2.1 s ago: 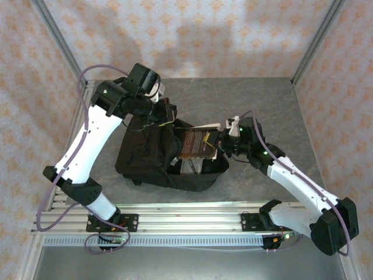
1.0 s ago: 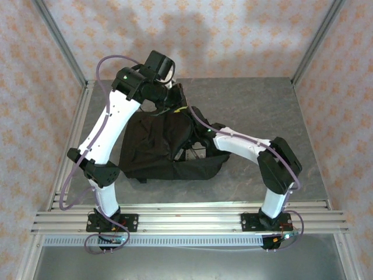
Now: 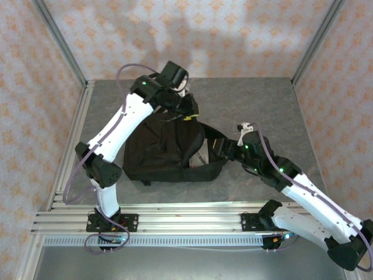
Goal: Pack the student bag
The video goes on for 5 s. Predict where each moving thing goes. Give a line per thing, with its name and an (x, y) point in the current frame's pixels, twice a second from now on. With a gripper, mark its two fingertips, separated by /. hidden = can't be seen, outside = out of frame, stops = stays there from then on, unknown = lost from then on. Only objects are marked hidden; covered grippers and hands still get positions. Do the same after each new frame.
robot's left gripper: (195, 115)/(197, 114) (184, 113)/(195, 108) (157, 127)/(169, 120) (136, 152)/(147, 143) (136, 157)/(147, 147) (137, 158)/(148, 149) (136, 161)/(147, 152) (134, 163)/(144, 153) (132, 178)/(141, 166) (127, 177)/(137, 167) (131, 170)/(137, 164)
robot's right gripper: (216, 142)/(228, 143) (202, 165)/(211, 156) (201, 146)/(213, 139) (181, 181)/(191, 163) (177, 184)/(184, 167) (173, 180)/(179, 169) (174, 178)/(177, 171) (184, 171)/(184, 171) (194, 168)/(194, 168) (206, 165)/(206, 165) (209, 164)/(209, 164)

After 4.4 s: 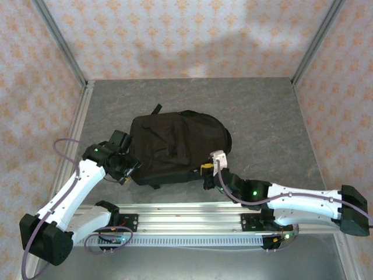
black backpack: (178, 148) (177, 147) (177, 147) (176, 147) (180, 144) (183, 140) (184, 137) (184, 134) (188, 131) stops
robot's left gripper: (127, 177)/(137, 166) (129, 172)/(138, 164) (133, 166)/(134, 165) (128, 155)/(130, 154) (128, 134)/(139, 128) (142, 160)/(151, 150) (145, 154)/(148, 151) (141, 144)/(145, 141) (147, 130)/(152, 128) (148, 138)/(159, 132) (170, 153)/(182, 149)
robot's right gripper: (203, 166)/(203, 166) (209, 164)/(209, 164) (211, 163)/(211, 163) (214, 164)/(214, 164) (203, 169)/(203, 169) (201, 168)/(201, 168) (205, 167)/(205, 167) (212, 166)/(212, 166) (209, 164)/(209, 164) (209, 163)/(209, 163) (214, 162)/(214, 162)

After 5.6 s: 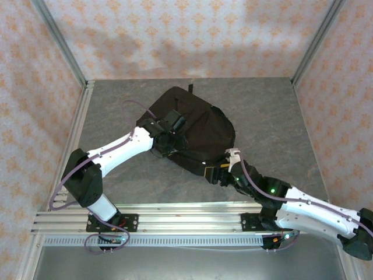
robot's left gripper: (172, 151)/(184, 147) (172, 151)/(184, 148) (172, 151)/(183, 148) (172, 151)/(183, 148) (171, 152)/(180, 150) (171, 153)/(177, 151) stops
robot's right gripper: (207, 169)/(221, 166) (215, 157)/(225, 160) (206, 161)/(215, 166) (204, 163)/(207, 165) (206, 163)/(206, 163) (209, 164)/(209, 164) (207, 153)/(219, 157) (202, 156)/(211, 160) (197, 157)/(206, 161) (195, 156)/(202, 159) (200, 157)/(200, 157)

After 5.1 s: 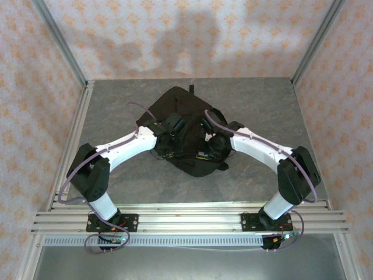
black backpack: (186, 131) (185, 130) (185, 129) (182, 128) (180, 124) stops
robot's left gripper: (172, 154)/(178, 152) (170, 153)/(175, 152) (169, 153)/(174, 152) (158, 149)/(163, 147) (152, 134)/(160, 133) (163, 157)/(176, 151) (167, 161)/(172, 159) (170, 159)/(170, 159) (169, 157)/(169, 157) stops
robot's right gripper: (200, 156)/(200, 156) (208, 157)/(208, 157) (212, 157)/(212, 157) (218, 159)/(218, 159) (201, 152)/(206, 153) (208, 151)/(215, 152) (199, 148)/(207, 151) (187, 139)/(195, 142) (184, 156)/(196, 159) (182, 161)/(182, 161) (188, 154)/(188, 154)

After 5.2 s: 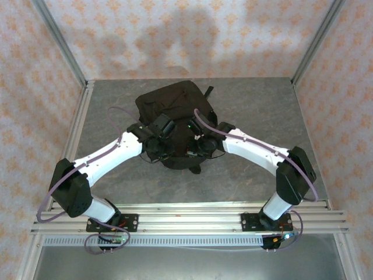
black backpack: (178, 124) (177, 125) (175, 125) (171, 123) (170, 123) (169, 123) (168, 123) (167, 123) (167, 124) (167, 124) (175, 132)
robot's left gripper: (167, 155)/(167, 155) (160, 154)/(160, 154) (150, 149)/(150, 149) (134, 133)/(145, 131) (148, 157)/(158, 148) (161, 156)/(163, 153) (159, 156)/(159, 156) (157, 157)/(157, 157) (152, 160)/(152, 160) (151, 159)/(151, 159) (174, 166)/(174, 166)
robot's right gripper: (190, 153)/(190, 153) (198, 150)/(198, 150) (193, 150)/(193, 150) (177, 148)/(177, 148) (173, 145)/(173, 145) (172, 145)/(172, 145) (173, 147)/(173, 147) (178, 145)/(178, 145) (186, 141)/(186, 141) (196, 132)/(196, 132) (209, 131)/(209, 131)

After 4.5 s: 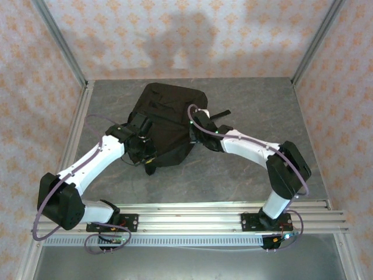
black backpack: (167, 124) (175, 132) (186, 139) stops
robot's left gripper: (151, 159)/(151, 159) (174, 166)/(174, 166) (183, 174)/(193, 174) (176, 152)/(197, 152) (130, 119)/(155, 116) (102, 145)/(125, 144) (107, 136)/(128, 134) (112, 133)/(133, 131) stops
robot's right gripper: (196, 132)/(196, 132) (209, 131)/(209, 131) (223, 140)/(223, 140) (224, 140)/(224, 140) (211, 125)/(233, 126) (215, 113)/(239, 105) (232, 134)/(253, 130) (256, 130)/(274, 136) (255, 130)/(272, 137) (259, 123)/(276, 130) (250, 122)/(269, 126)

